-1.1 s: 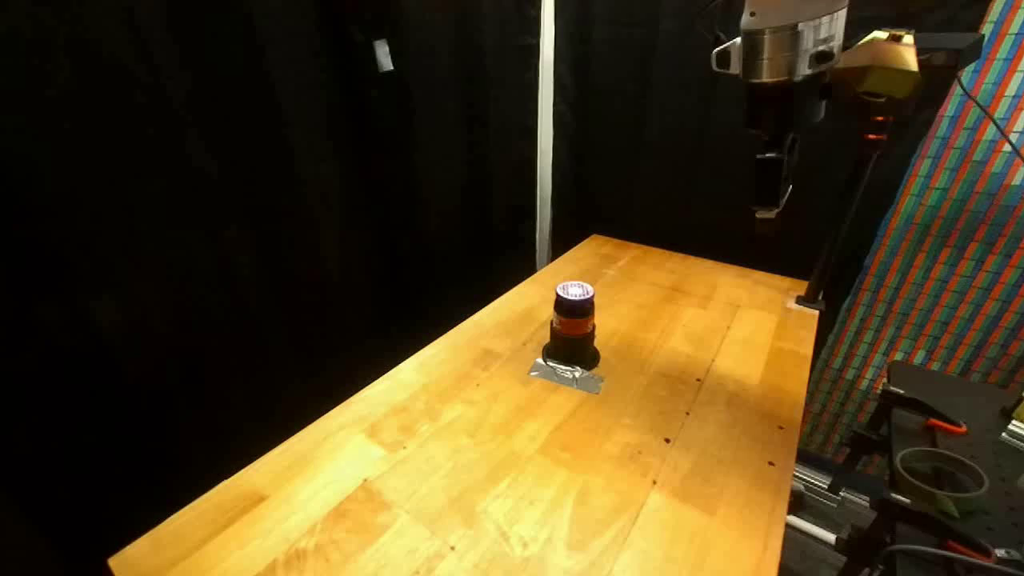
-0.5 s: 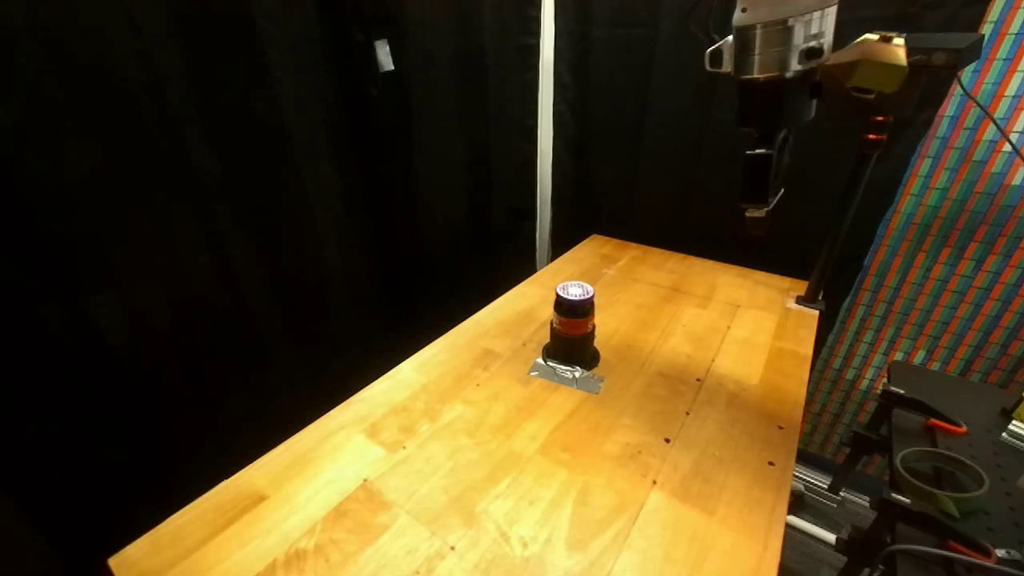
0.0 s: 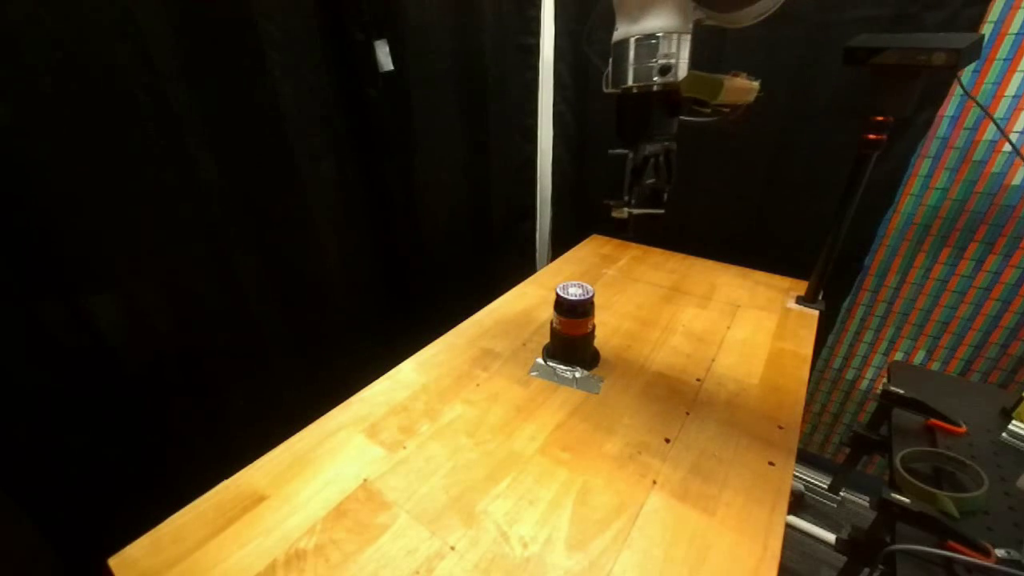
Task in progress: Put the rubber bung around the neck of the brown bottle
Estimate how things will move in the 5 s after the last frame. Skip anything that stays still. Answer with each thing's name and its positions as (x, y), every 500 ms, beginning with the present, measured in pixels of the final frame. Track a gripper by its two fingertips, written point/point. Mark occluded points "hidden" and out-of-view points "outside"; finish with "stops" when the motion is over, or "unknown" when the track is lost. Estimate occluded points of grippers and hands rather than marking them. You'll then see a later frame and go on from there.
thin rubber band: (638, 211) (574, 247) (560, 267) (561, 282) (565, 288) (577, 286) (596, 302) (593, 306) (587, 308) stops
gripper: (656, 219)/(628, 234) (584, 253)/(550, 268) (578, 265)/(546, 286) (578, 280)/(548, 303) (583, 285)/(555, 307) (594, 288)/(569, 309) (614, 302)/(594, 323) (626, 309)/(602, 330) (618, 320)/(599, 332) (607, 330)/(605, 331) (612, 320)/(609, 321)

